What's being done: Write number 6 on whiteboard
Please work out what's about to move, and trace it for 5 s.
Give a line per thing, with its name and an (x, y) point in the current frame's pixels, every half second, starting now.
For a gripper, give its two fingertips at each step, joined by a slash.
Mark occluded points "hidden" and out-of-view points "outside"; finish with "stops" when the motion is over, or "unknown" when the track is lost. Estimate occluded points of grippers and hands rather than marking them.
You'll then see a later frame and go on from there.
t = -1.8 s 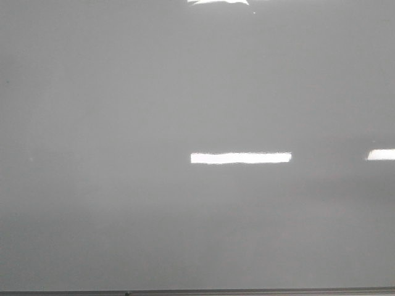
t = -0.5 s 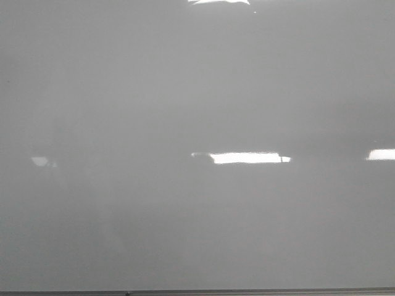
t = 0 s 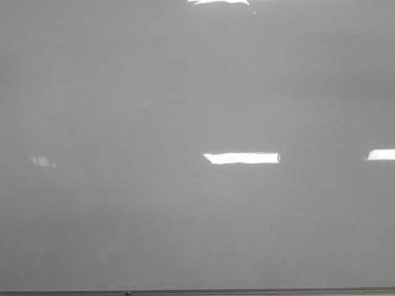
black whiteboard marker with taped magnet: hidden hidden hidden hidden hidden hidden hidden hidden hidden (38, 41) (127, 59)

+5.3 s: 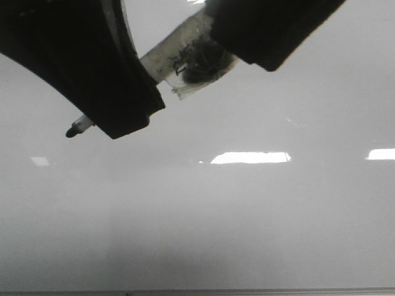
black whiteboard marker with taped magnet: (171, 60) (168, 57) (246, 60) (324, 44) (354, 16) (324, 13) (303, 33) (304, 85) (298, 54) (321, 38) (339, 61)
left gripper: (130, 129)/(151, 107) (127, 126)/(147, 105) (102, 73)/(119, 51) outside outside outside outside outside outside outside (179, 53)/(157, 44)
right gripper: (247, 55)/(219, 28) (238, 45)/(213, 20) (306, 47)/(283, 21) (369, 39)/(355, 15) (385, 26)/(381, 6) (345, 26)/(339, 8) (323, 44)/(317, 28) (329, 106)/(321, 89) (330, 80)/(322, 58) (361, 54)/(351, 26) outside

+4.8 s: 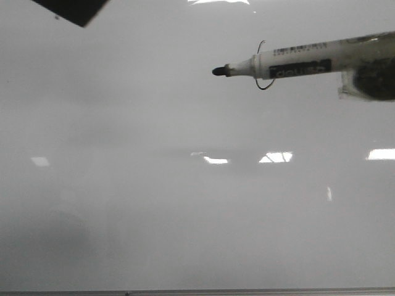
black whiteboard marker with taped magnet: (336, 61) (342, 60) (337, 60) (256, 73) (109, 46) hidden hidden (1, 50) (0, 67) stops
left gripper: (93, 17)/(71, 11) (318, 113)/(294, 97) (302, 104)/(311, 81) (215, 107)/(228, 88) (78, 69)/(90, 55) outside outside outside (2, 91)/(0, 104) outside outside

